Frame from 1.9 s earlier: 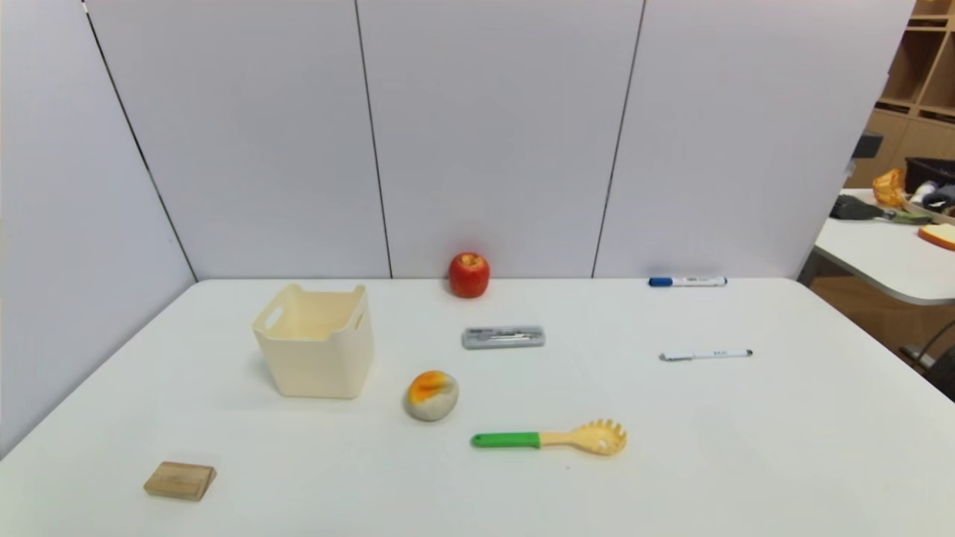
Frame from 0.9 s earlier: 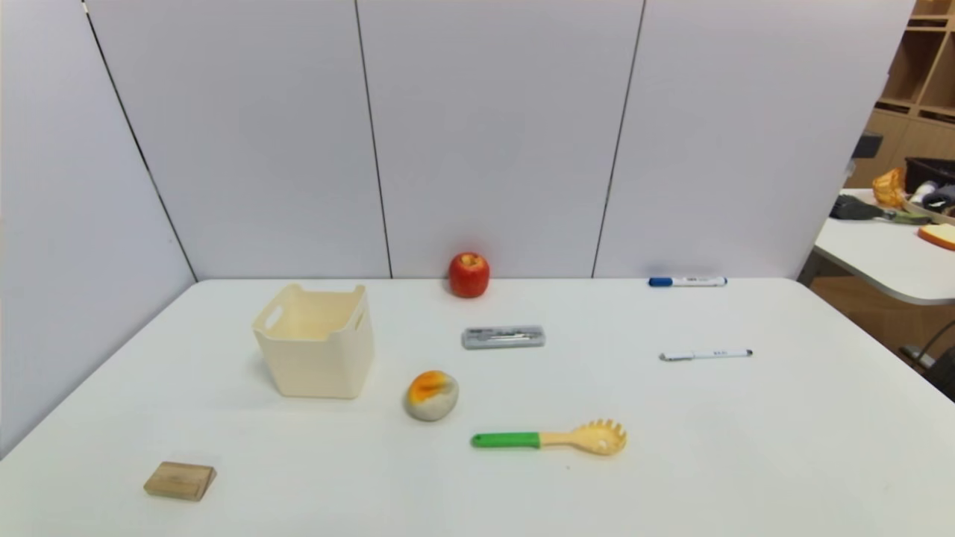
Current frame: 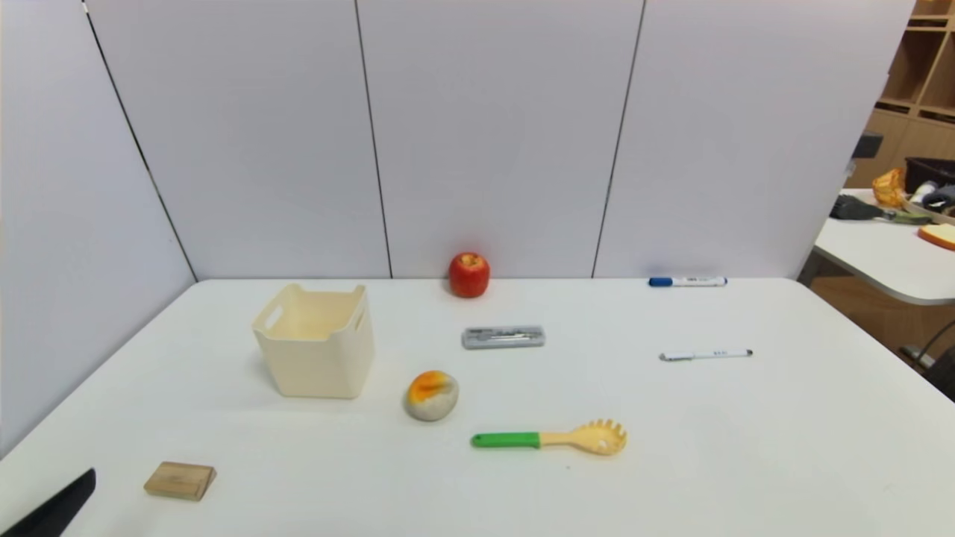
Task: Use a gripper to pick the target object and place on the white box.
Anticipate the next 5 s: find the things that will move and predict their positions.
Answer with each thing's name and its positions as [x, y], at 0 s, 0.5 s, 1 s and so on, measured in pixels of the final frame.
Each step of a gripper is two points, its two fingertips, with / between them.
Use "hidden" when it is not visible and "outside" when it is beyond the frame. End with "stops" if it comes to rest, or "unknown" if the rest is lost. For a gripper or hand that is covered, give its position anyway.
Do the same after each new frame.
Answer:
robot's left gripper: outside/[77, 472] [170, 245]/[245, 299] [376, 224]/[422, 275] [477, 243]/[517, 294] [514, 265]/[550, 312] [508, 288]/[542, 330] [505, 302]/[539, 341] [506, 309]/[541, 347] [506, 314]/[542, 351] stops

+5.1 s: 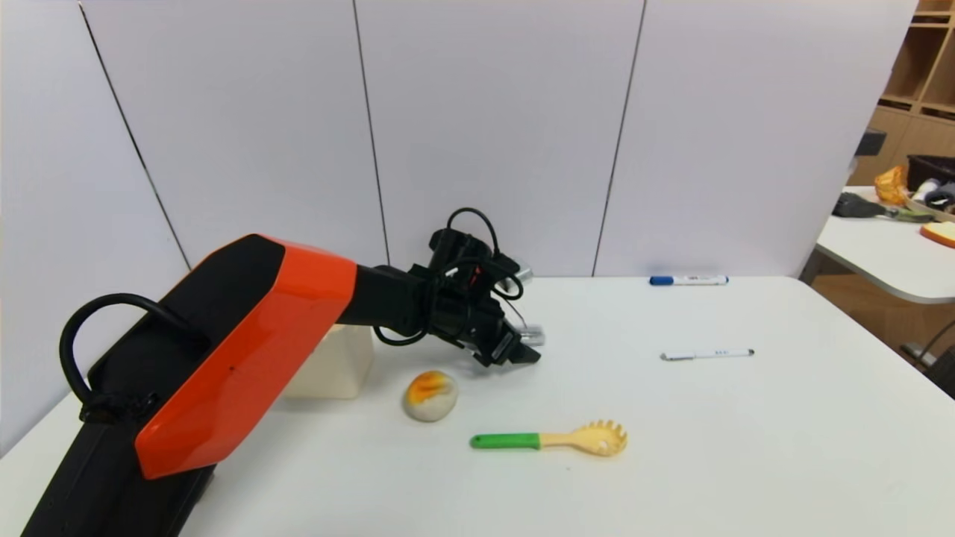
clear gray plastic case: [503, 337] [505, 341] [499, 328] [456, 307] [391, 283] [325, 260] [326, 266] [333, 275] [339, 283] [336, 306] [334, 326]
robot's left gripper: [508, 319]/[539, 351] [516, 331]/[528, 344] [514, 325]/[525, 337] [478, 268]/[491, 280] [397, 226]/[412, 237] [332, 241]/[348, 251] [333, 233]/[350, 242] [344, 261]/[360, 270] [347, 270]/[362, 278] [340, 268]/[369, 282] [326, 246]/[369, 267]

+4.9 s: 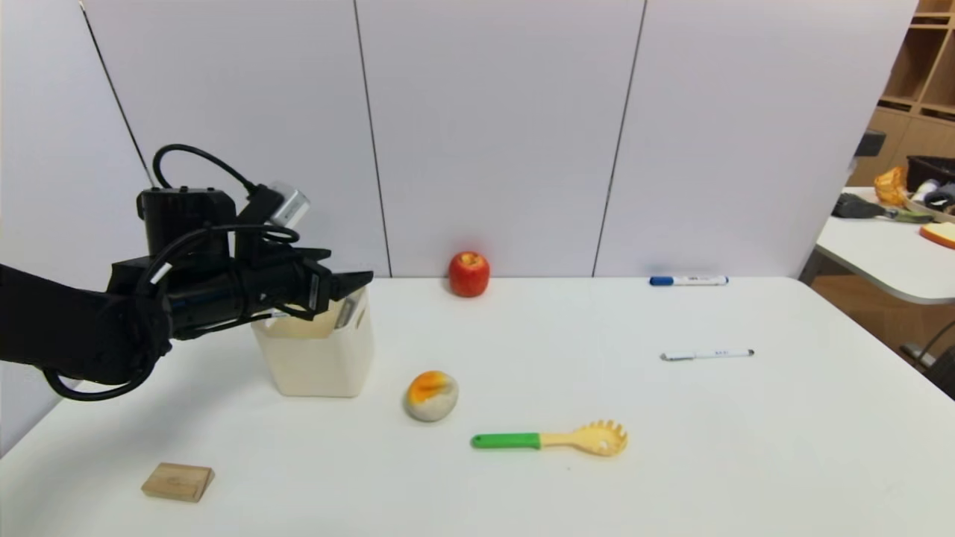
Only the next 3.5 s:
robot's left gripper: [330, 253]/[371, 273] [285, 192]/[342, 218] [159, 160]/[241, 206] outside/[71, 379] outside/[79, 520] outside outside outside

